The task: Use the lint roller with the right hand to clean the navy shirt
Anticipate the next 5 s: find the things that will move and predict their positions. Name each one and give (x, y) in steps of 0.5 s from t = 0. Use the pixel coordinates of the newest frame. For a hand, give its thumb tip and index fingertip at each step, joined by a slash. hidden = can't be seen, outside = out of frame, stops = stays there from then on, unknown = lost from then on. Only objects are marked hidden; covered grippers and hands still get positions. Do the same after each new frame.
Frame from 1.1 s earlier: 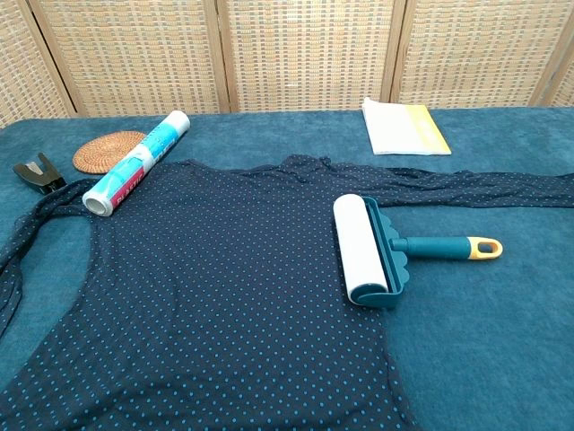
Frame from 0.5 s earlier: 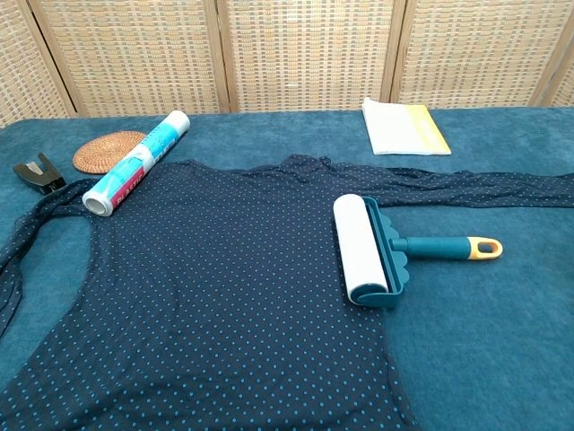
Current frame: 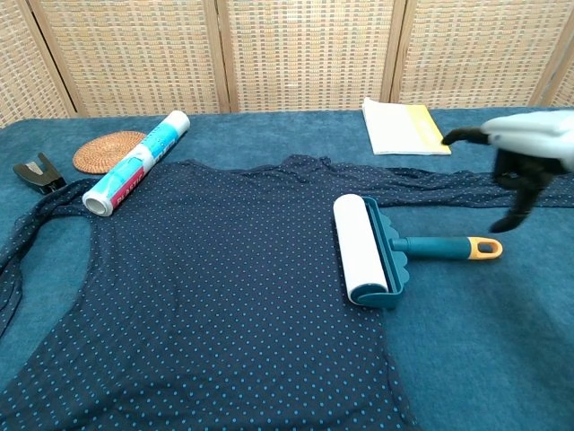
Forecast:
teal lint roller: (391, 250) (391, 250) (391, 250) (387, 240) (380, 224) (363, 218) (324, 249) (267, 286) (295, 267) (362, 231) (322, 252)
right robot hand: (491, 230)/(443, 143) (450, 246)/(425, 204) (433, 259)/(416, 229) (425, 249)/(411, 223) (419, 223)/(405, 201) (401, 198)/(383, 186) (359, 231)/(337, 222) (301, 274)/(277, 263) (327, 248)/(305, 238) (391, 210)/(372, 201) (352, 236)/(331, 226)

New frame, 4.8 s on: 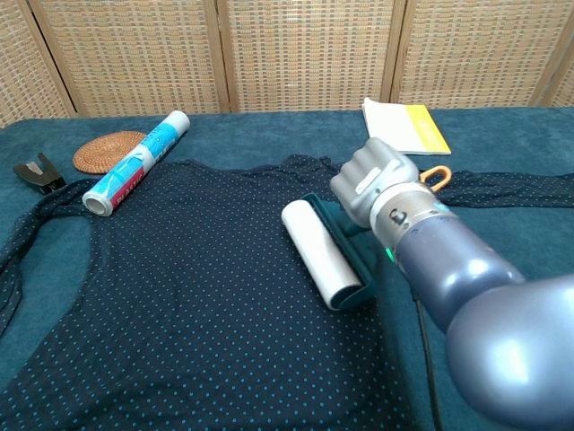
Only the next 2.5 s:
teal lint roller: (351, 236) (279, 277) (326, 246) (351, 241) (367, 238) (367, 238)
right robot hand: (381, 217)/(361, 208) (308, 263)/(286, 252) (353, 226)/(333, 216) (390, 215)/(338, 173) (443, 195)/(371, 124) (490, 176)/(416, 88)

